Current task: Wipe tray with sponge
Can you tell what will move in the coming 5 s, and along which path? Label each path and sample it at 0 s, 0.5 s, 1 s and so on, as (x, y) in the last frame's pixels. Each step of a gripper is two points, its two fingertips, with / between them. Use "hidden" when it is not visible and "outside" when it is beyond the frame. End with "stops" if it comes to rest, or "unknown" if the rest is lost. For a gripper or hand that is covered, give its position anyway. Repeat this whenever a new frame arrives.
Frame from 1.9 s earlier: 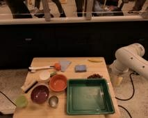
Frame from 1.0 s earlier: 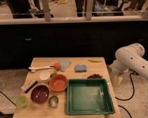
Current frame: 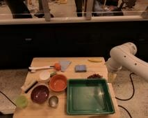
robot's right gripper: (109, 82)/(105, 66) (104, 79)/(101, 64) (101, 77)/(98, 62) (100, 75)/(97, 61) (97, 74)/(95, 60) (96, 73)/(94, 60) (95, 72)/(93, 59) (94, 72)/(91, 59) (93, 72)/(90, 60) (92, 73)/(89, 61) (91, 73)/(88, 62)

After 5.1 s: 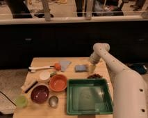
blue sponge: (80, 68) (80, 68) (80, 68) (81, 69) (81, 69) (82, 69) (82, 70) (83, 71) (85, 72) (86, 74) (88, 75)
robot's right gripper: (91, 73)/(88, 62) (90, 74)/(87, 63) (90, 74)/(87, 64) (88, 75)/(84, 64) (85, 75)/(80, 65) (84, 76)/(78, 66) (84, 74)/(82, 69) (83, 71)/(82, 71) (83, 71)/(83, 70) (85, 70)/(84, 69) (86, 70)/(85, 69)

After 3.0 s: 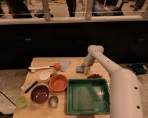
blue sponge: (82, 70) (83, 71) (85, 72) (86, 74) (88, 75) (89, 76) (90, 78) (92, 79) (93, 80) (95, 82) (96, 83)
robot's right gripper: (84, 74)/(82, 69) (83, 71)/(82, 71) (83, 71)/(83, 70) (85, 70)/(84, 69) (86, 70)/(85, 69) (88, 70)/(87, 69) (90, 70)/(90, 69) (92, 72)/(92, 71) (95, 75)/(95, 74) (97, 79)/(97, 78) (99, 83)/(98, 82)

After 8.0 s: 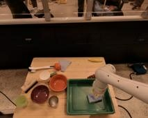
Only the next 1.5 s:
robot's right gripper: (97, 100)/(93, 95) (101, 103)/(91, 90) (101, 104)/(90, 90) (101, 105)/(92, 92)

